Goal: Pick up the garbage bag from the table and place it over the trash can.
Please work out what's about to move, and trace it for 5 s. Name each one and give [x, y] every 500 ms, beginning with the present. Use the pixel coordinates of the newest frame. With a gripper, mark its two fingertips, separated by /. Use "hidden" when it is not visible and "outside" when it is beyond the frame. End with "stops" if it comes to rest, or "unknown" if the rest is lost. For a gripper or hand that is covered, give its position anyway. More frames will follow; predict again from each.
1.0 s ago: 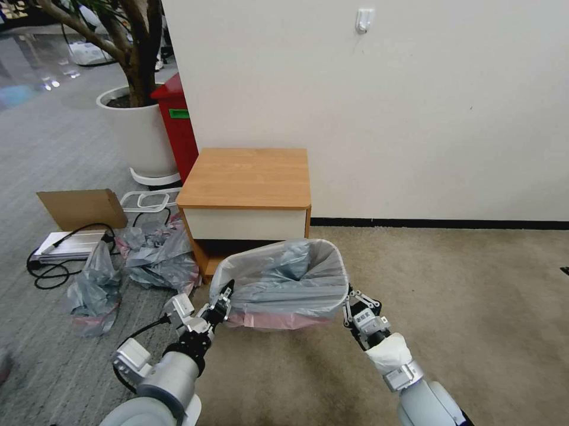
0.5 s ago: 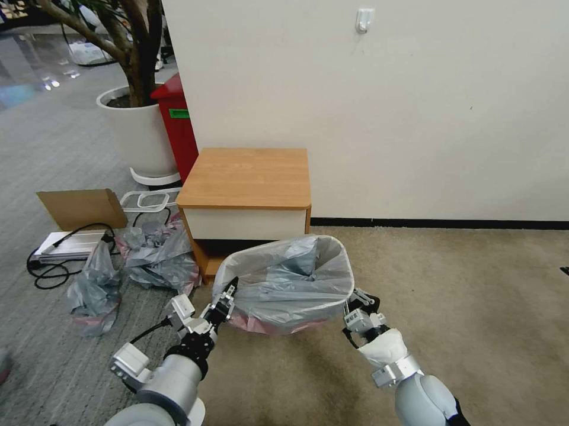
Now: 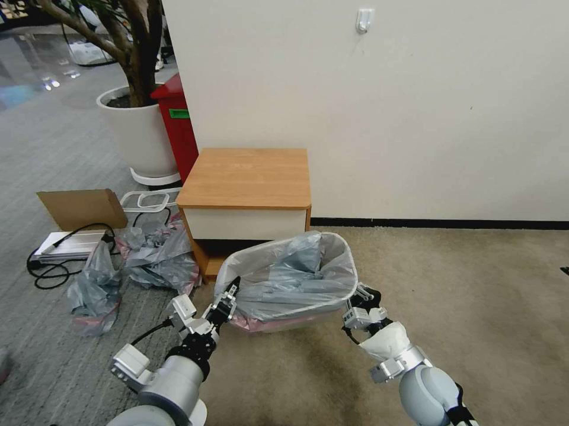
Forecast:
gray garbage bag: [287, 281] [282, 279] [277, 277] [271, 282] [268, 301] [271, 317] [279, 319] [291, 325] [307, 335] [312, 337] [301, 330]
pale green trash can: [286, 280] [280, 279] [273, 278] [268, 284] [266, 302] [269, 317] [277, 319] [289, 326] [305, 335] [310, 338] [300, 330]
robot's left gripper: [241, 283]/[244, 280] [242, 282]/[244, 279] [229, 284]/[232, 282] [218, 282]/[220, 281] [222, 296]/[225, 295] [226, 287]/[229, 288] [241, 289]/[244, 290] [255, 294]/[259, 295] [267, 298]/[271, 299] [273, 300]/[276, 301] [253, 299]/[256, 300]
robot's right gripper: [336, 269]/[335, 269] [335, 275]/[335, 275] [354, 269]/[340, 280] [375, 269]/[341, 291] [405, 218]/[358, 233] [313, 263]/[301, 280] [304, 312]/[304, 312] [296, 318]/[295, 318] [292, 323]/[292, 323] [289, 323]/[289, 323] [295, 320]/[295, 321]

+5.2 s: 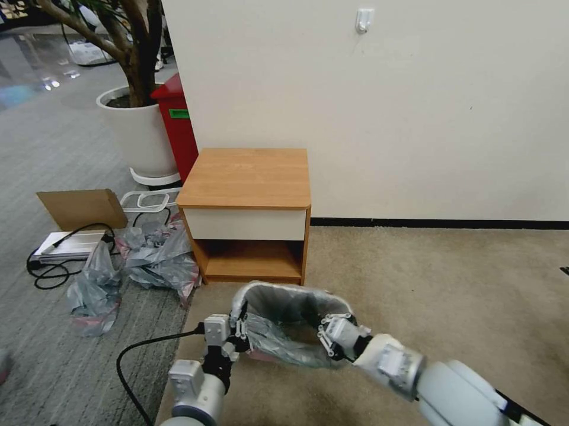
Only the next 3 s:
gray garbage bag: [293, 324] [307, 341] [302, 351] [297, 351] stops
pale green trash can: [292, 325] [306, 343] [301, 353] [296, 357] stops
robot's left gripper: [243, 302]/[246, 302] [259, 327]/[262, 326] [253, 338]/[256, 337] [244, 338]/[261, 335] [210, 316]/[249, 316] [177, 296]/[220, 299] [177, 297]/[220, 299]
robot's right gripper: [304, 313]/[304, 313] [322, 271]/[309, 280] [330, 271]/[296, 294] [333, 272]/[295, 299] [349, 269]/[308, 287] [397, 297]/[354, 299] [396, 296]/[353, 299]

